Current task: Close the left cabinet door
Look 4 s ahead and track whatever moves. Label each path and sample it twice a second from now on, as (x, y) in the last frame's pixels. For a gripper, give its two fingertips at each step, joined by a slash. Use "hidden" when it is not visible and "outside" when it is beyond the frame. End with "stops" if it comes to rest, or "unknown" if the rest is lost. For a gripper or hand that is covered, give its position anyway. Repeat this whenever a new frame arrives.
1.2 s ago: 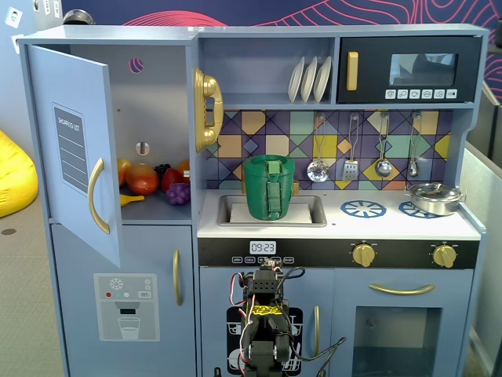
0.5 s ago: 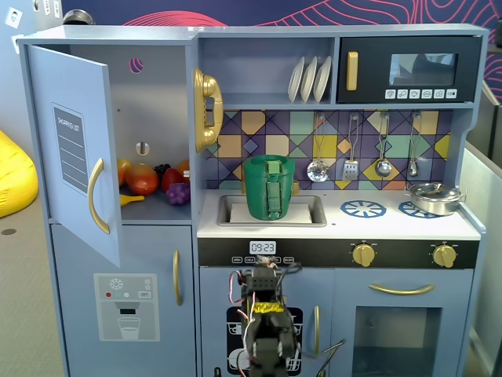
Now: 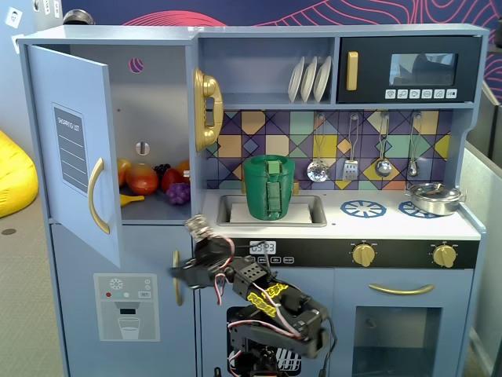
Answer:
blue cabinet door with shopping list: (76, 147) (76, 147) (76, 147) (83, 146) (96, 142) (102, 137) (109, 133) (113, 130) (113, 130)
black robot gripper: (172, 269)/(169, 273) (119, 286)/(117, 295) (69, 279)/(67, 292) (56, 249)/(52, 262) (100, 246)/(97, 256) (155, 253)/(151, 260) (210, 260)/(205, 263) (250, 271)/(244, 272) (268, 289)/(262, 289)

